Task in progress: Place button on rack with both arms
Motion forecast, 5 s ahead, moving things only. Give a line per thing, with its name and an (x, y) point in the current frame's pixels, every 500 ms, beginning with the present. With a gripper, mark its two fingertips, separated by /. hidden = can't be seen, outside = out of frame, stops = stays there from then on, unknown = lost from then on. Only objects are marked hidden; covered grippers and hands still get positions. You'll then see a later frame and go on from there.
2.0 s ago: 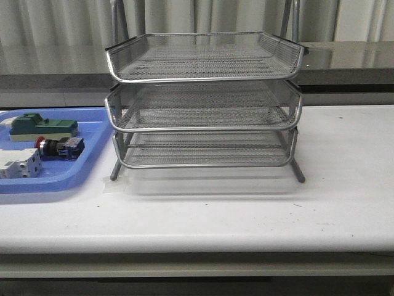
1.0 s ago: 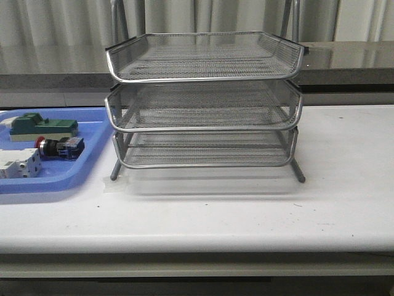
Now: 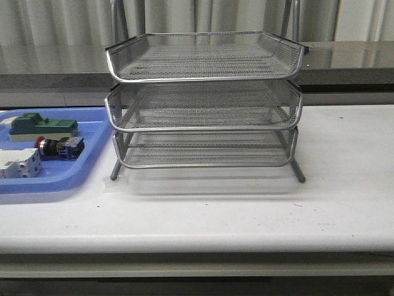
silver wire mesh tray: (204, 105) (204, 105) (204, 105) (204, 105) (204, 105) (204, 104) (204, 110) (206, 125) (207, 134) stops
robot's right gripper: outside outside (344, 82)/(365, 104) (302, 96)/(319, 114) (287, 109)/(303, 126) (286, 119)/(291, 124) (289, 131)/(294, 135) (322, 167)/(328, 173) (335, 171)/(346, 180) (352, 116)/(385, 141) (382, 76)/outside

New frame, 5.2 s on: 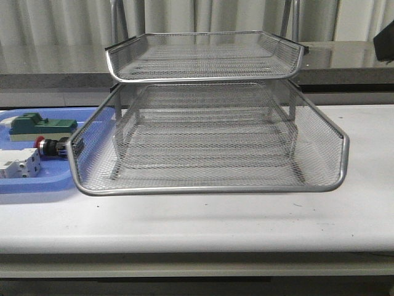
robot's right gripper: (390, 49)/outside outside outside stops

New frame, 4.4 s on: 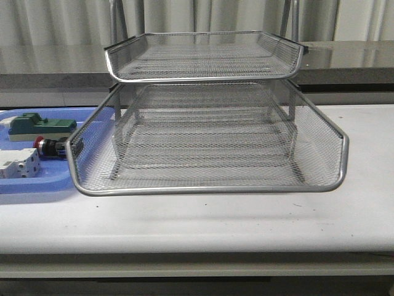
red push button switch: (60, 147) (60, 147) (60, 147) (60, 147) (60, 147) (60, 147) (59, 147) (57, 138) (48, 104) (24, 65) (20, 42)
robot's left gripper: outside outside (16, 64)/(38, 77) (36, 106)/(47, 122) (48, 125)/(56, 142) (54, 144)/(61, 160) (56, 150)/(63, 166) (60, 141)/(64, 148) (46, 110)/(51, 116) (20, 72)/(27, 77) outside/(5, 35)

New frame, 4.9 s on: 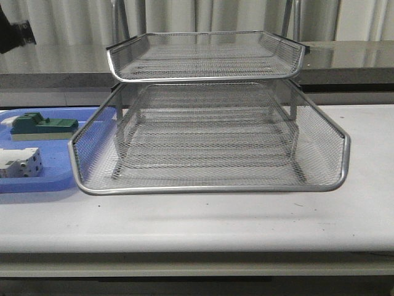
red push button switch: (6, 37) (77, 61) (148, 85) (171, 113) (176, 129) stops
robot's left gripper: outside/(4, 46) (74, 24)/(78, 27) (167, 83)/(173, 90) (182, 118)/(191, 129) (185, 114)/(199, 128) (129, 38)/(145, 41) outside outside outside outside outside

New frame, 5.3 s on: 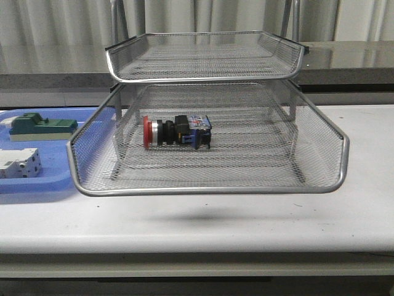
red push button switch: (177, 131) (177, 131) (177, 131) (177, 131) (178, 129) (180, 114) (182, 99) stops
silver wire mesh tray: (207, 136) (207, 136) (207, 136) (207, 136) (207, 133) (205, 119) (204, 106) stops
robot's right gripper: outside outside (297, 162)/(297, 162) (239, 227)/(239, 227) (230, 237)/(230, 236) (234, 162)/(234, 162) (233, 156)/(233, 156) (298, 92)/(298, 92) outside outside outside

